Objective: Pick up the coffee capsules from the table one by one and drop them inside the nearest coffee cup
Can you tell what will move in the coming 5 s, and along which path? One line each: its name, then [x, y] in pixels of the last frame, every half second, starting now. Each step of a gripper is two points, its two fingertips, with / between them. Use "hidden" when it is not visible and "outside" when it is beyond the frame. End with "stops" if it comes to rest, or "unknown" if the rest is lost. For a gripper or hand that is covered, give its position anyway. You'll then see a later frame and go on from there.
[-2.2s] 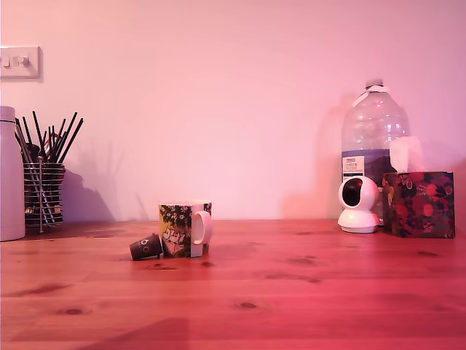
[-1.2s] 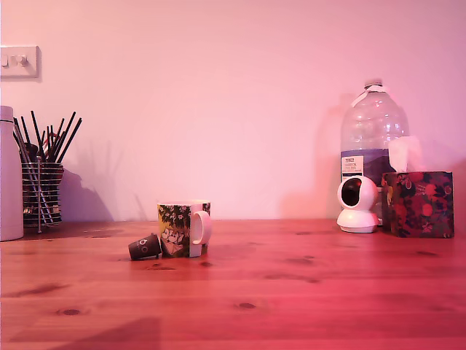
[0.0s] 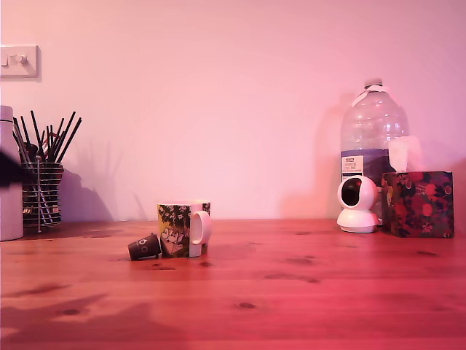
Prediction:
dark coffee capsule: [145, 246] [145, 246] [145, 246] [145, 246] [145, 246] [145, 246] [145, 246] [145, 246] [146, 246] [148, 246] [144, 230]
gripper: [6, 187]/[31, 182] [53, 170]/[71, 167] [71, 190]/[87, 191] [94, 199]/[108, 201] [123, 209]/[136, 210] [138, 227]/[150, 227] [142, 244]/[154, 246] [140, 249]/[152, 250] [138, 255]/[144, 256] [138, 256]/[143, 256] [125, 246]/[131, 245]

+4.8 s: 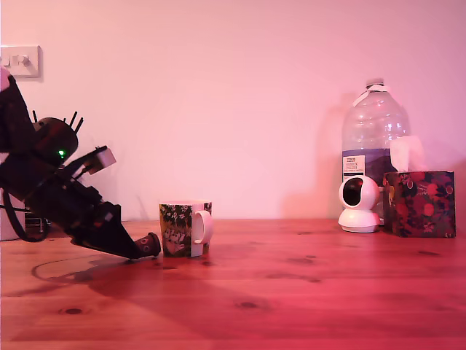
dark coffee capsule: [146, 246] [140, 204] [152, 182] [174, 174] [190, 171] [185, 192] hidden hidden hidden hidden hidden
gripper: [131, 256]/[137, 256] [124, 214]/[130, 213] [151, 189]/[157, 188] [176, 158]/[182, 157] [178, 187]/[185, 187] [171, 203]/[178, 203] [168, 201]/[180, 202] [171, 201]/[184, 200] [169, 190]/[169, 190] [123, 148]/[123, 148] [70, 129]/[71, 129]

